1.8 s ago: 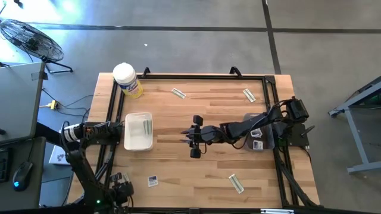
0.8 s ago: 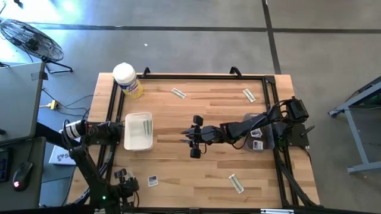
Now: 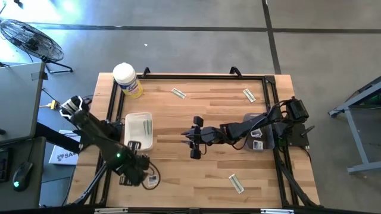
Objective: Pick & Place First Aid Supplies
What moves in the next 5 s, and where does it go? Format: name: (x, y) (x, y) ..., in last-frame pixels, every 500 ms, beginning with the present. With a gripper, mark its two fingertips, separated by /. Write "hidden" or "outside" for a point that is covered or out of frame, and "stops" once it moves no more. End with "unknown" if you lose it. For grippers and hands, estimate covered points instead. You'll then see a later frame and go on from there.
robot's left gripper: (136, 164)/(136, 164) (137, 152)/(137, 152) (143, 133)/(143, 133) (146, 127)/(146, 127) (148, 129)/(148, 129) (148, 132)/(147, 133) (147, 129)/(146, 133) (176, 114)/(176, 118) (185, 96)/(186, 99) stops
robot's right gripper: (180, 141)/(181, 135) (181, 141)/(182, 135) (181, 143)/(182, 137) (181, 142)/(182, 137) (181, 142)/(182, 136) (181, 142)/(182, 137) (181, 143)/(182, 137) (206, 129)/(209, 123) (208, 145)/(210, 140) stops

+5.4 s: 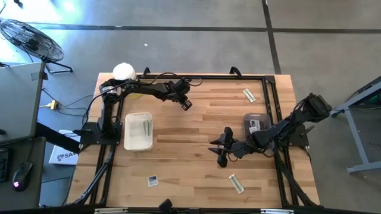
robot's left gripper: (183, 98)/(185, 99) (184, 100)/(184, 100) (179, 117)/(179, 117) (149, 136)/(149, 136) (146, 136)/(146, 136) (150, 135)/(150, 135) (152, 133)/(152, 134) (150, 131)/(149, 134) (148, 133)/(148, 136) (150, 138)/(149, 140) (147, 143)/(147, 145)
robot's right gripper: (208, 149)/(210, 144) (208, 149)/(210, 144) (210, 151)/(212, 146) (210, 148)/(212, 143) (210, 142)/(212, 137) (207, 138)/(210, 133) (207, 137)/(209, 132) (207, 138)/(209, 134) (220, 172)/(220, 166) (236, 185)/(237, 179) (229, 183)/(230, 177)

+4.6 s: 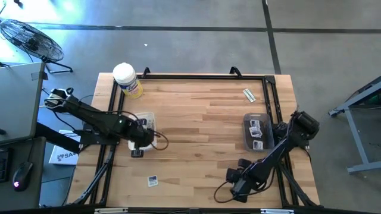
wrapped bandage strip: hidden hidden (216, 166) (215, 167) hidden hidden (204, 160) (200, 155) stops
robot's left gripper: (148, 140)/(148, 142) (148, 144)/(148, 147) (153, 150)/(153, 152) (153, 149)/(153, 152) (155, 147)/(155, 150) (157, 148)/(157, 151) (158, 148)/(158, 150) (159, 149)/(159, 152) (159, 149)/(159, 152) (160, 149)/(160, 151) (162, 151)/(161, 154)
robot's right gripper: (236, 185)/(237, 179) (224, 181)/(225, 176) (205, 164)/(205, 159) (205, 158)/(204, 152) (209, 162)/(208, 156) (194, 144)/(194, 139) (206, 167)/(205, 162) (203, 163)/(202, 158) (196, 147)/(196, 141) (208, 154)/(208, 149) (202, 152)/(202, 146)

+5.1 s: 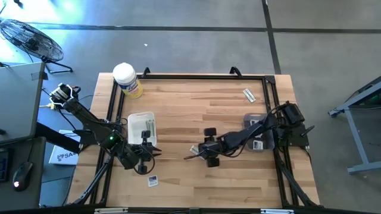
wrapped bandage strip: (199, 153) (199, 152) (199, 152) (198, 151) (197, 149) (196, 149) (196, 149) (196, 149) (198, 149) (196, 148) (181, 138)
robot's left gripper: (162, 151)/(161, 154) (163, 153)/(163, 155) (175, 158)/(175, 161) (188, 155)/(188, 157) (195, 159)/(195, 161) (203, 157)/(203, 159) (202, 153)/(203, 160) (201, 153)/(202, 158) (200, 152)/(201, 154) (200, 152)/(200, 152) (187, 143)/(187, 143)
robot's right gripper: (203, 151)/(203, 145) (204, 158)/(203, 153) (202, 156)/(202, 151) (202, 162)/(201, 157) (200, 155)/(200, 150) (210, 155)/(210, 149) (212, 156)/(213, 150) (212, 157)/(213, 152) stops

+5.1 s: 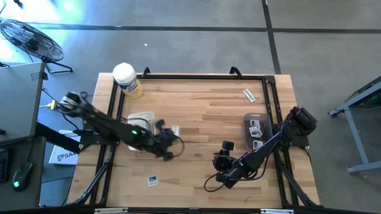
wrapped bandage strip: (175, 134) (146, 126) (150, 128) hidden hidden (152, 130) stops
robot's left gripper: (179, 138)/(179, 138) (148, 124)/(148, 124) (152, 129)/(152, 129) (156, 129)/(156, 129) (156, 129)/(156, 129) (154, 133)/(154, 133) (156, 135)/(156, 135) (156, 136)/(156, 136) (156, 134)/(156, 137) (160, 143)/(160, 147) (150, 180)/(149, 184)
robot's right gripper: (212, 159)/(213, 154) (208, 156)/(209, 151) (202, 153)/(204, 148) stops

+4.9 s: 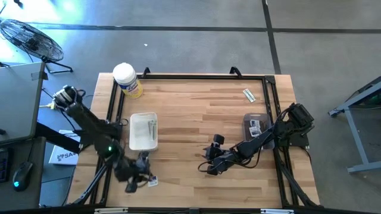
small square wipe packet: (152, 181) (153, 181) (165, 175) (172, 171) (173, 170) (173, 170) (173, 169) (173, 168) (173, 166) stops
robot's left gripper: (154, 176)/(152, 180) (149, 180)/(148, 184) (163, 170)/(163, 174) (175, 164)/(175, 168) (165, 154)/(165, 158) stops
robot's right gripper: (202, 155)/(203, 150) (201, 156)/(202, 150) (199, 158)/(200, 152) (197, 162)/(197, 156) (184, 176)/(183, 170) (176, 180)/(175, 174) (178, 175)/(177, 170) (178, 172)/(177, 167) stops

